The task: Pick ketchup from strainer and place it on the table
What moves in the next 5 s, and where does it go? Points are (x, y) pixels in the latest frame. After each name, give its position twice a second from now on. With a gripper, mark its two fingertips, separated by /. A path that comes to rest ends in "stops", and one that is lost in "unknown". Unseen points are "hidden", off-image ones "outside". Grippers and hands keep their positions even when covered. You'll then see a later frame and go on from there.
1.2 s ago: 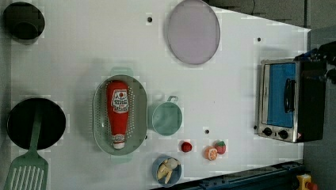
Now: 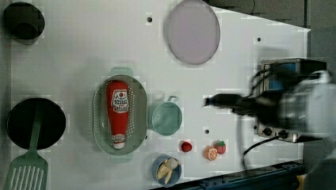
red ketchup bottle: (119, 111) (119, 111) (119, 111) (120, 110) (121, 110) (128, 115) (152, 111) (192, 89) (232, 67) (250, 74) (246, 82)
robot gripper: (205, 101)/(205, 105) (146, 127)/(151, 131) (121, 125)/(130, 127) (115, 117)/(127, 119) (111, 112)/(125, 114) (116, 116)/(126, 117) (139, 111)/(148, 113) (179, 89)/(190, 92) (219, 66)/(231, 70) (238, 72)/(250, 78) (237, 80)/(247, 87)

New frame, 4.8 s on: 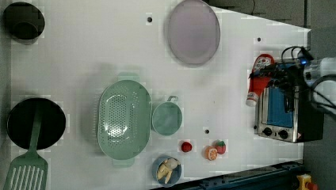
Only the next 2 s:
red ketchup bottle: (260, 78) (226, 88) (211, 93) stops
robot gripper: (250, 76)/(261, 82) (218, 86)/(228, 94) (220, 87)/(233, 99) (274, 65)/(286, 83) (311, 50)/(322, 73)

